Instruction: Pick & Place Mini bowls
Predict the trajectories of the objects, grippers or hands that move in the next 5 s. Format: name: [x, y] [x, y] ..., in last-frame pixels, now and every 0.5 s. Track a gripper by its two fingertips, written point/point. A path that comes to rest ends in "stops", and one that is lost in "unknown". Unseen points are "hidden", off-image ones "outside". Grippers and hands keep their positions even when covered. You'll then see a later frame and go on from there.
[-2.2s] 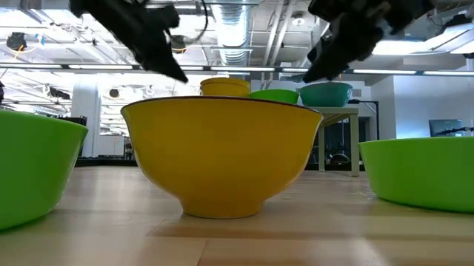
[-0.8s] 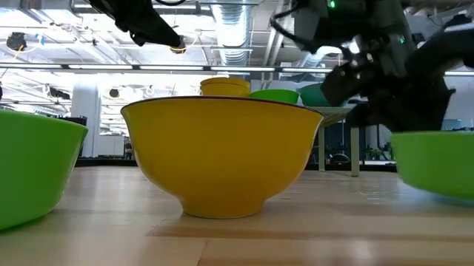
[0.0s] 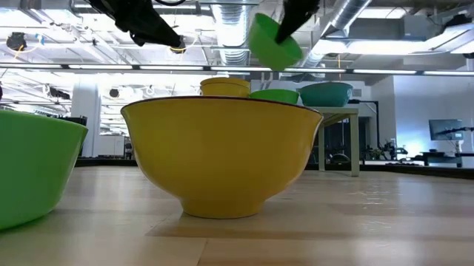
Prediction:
light green bowl: [274, 43] [276, 64] [279, 73] [280, 81] [279, 92] stops
robot's right gripper: [277, 44]/[277, 44] [281, 64]/[281, 64] [284, 78]/[284, 78] [280, 76]/[280, 77] [278, 75]/[278, 75] [282, 77]/[282, 78] [279, 88]/[279, 88] [277, 87]/[277, 87] stops

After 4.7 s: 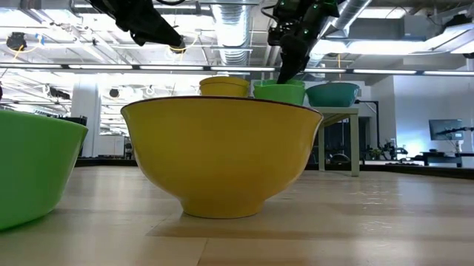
light green bowl: [279, 92] [279, 92] [278, 90] [281, 73] [278, 83] [278, 90] stops
robot's right gripper: [277, 85]/[277, 86] [277, 83]/[278, 84] [277, 80]/[277, 81] [281, 73]/[281, 73] [278, 81]/[278, 81] [279, 76]/[279, 78] [304, 29]/[304, 33] outside/[329, 1] [426, 71]/[422, 77] outside outside

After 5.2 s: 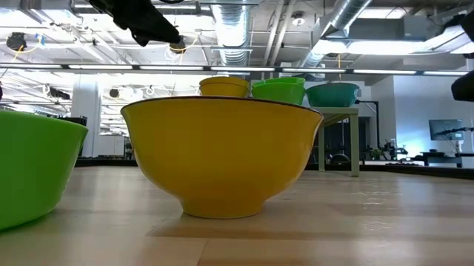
teal bowl: hidden hidden hidden hidden hidden [335, 42] [337, 75] [335, 90] [333, 92] stops
robot's right gripper: outside outside outside outside [405, 54]/[405, 55] [345, 42]/[345, 43] [352, 72]/[353, 72] [349, 85]/[350, 85] [343, 83]/[345, 84] stops

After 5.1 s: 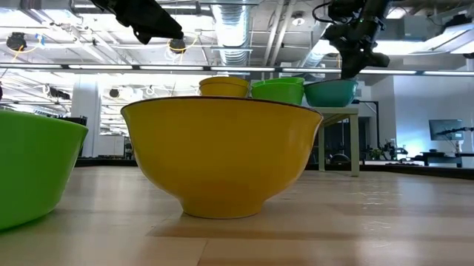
robot's left gripper: [182, 36]/[180, 31] [182, 36]/[180, 31] [182, 36]/[180, 31] [181, 36]/[180, 31] [174, 35]/[171, 29] [93, 64]/[81, 53] [81, 98]/[73, 89] [88, 92]/[79, 83] [100, 81]/[93, 71] [103, 79]/[95, 68] [101, 77]/[94, 66]
robot's right gripper: [342, 83]/[343, 83] [335, 80]/[337, 81] [316, 43]/[318, 46] outside/[309, 0] [297, 34]/[296, 42] [298, 140]/[298, 143] [259, 126]/[261, 130] [262, 121]/[262, 127] [260, 118]/[260, 131] [250, 112]/[254, 128] [247, 107]/[251, 123]

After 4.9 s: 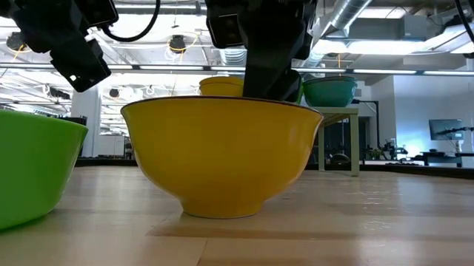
teal bowl: hidden hidden [27, 140] [28, 144] [27, 151] [27, 157] [27, 157] [87, 102] [126, 74] [138, 71] [165, 97]
robot's left gripper: [104, 78]/[96, 67] [78, 100]/[66, 91] [59, 141]/[47, 135] [57, 143]/[53, 141] [68, 133]/[68, 132] [95, 127]/[81, 119] [69, 148]/[55, 141] [114, 102]/[114, 102] [142, 82]/[142, 82] [149, 85]/[149, 83] [157, 81]/[158, 67]
robot's right gripper: [248, 106]/[252, 122] [245, 106]/[249, 122] [247, 110]/[250, 125] [182, 63]/[177, 76] [139, 14]/[133, 25] [139, 15]/[134, 27] [139, 15]/[134, 27] [145, 25]/[139, 35] [165, 53]/[153, 56] [162, 59]/[157, 57] [170, 73]/[170, 73]

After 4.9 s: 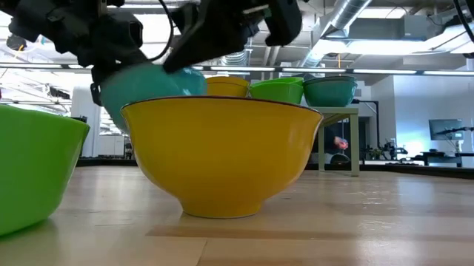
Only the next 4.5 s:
teal bowl: [153, 100] [214, 87] [274, 75] [334, 63] [330, 72] [327, 79] stops
robot's left gripper: [153, 86]/[154, 74] [163, 58]/[162, 44] [163, 49]/[160, 38] [164, 48]/[162, 37] stops
robot's right gripper: [166, 67]/[165, 67] [198, 54]/[198, 54] [307, 1]/[307, 1] [322, 52]/[322, 52] [315, 66]/[316, 66] [312, 73]/[313, 72] [305, 47]/[306, 46] [305, 4]/[306, 6] outside outside

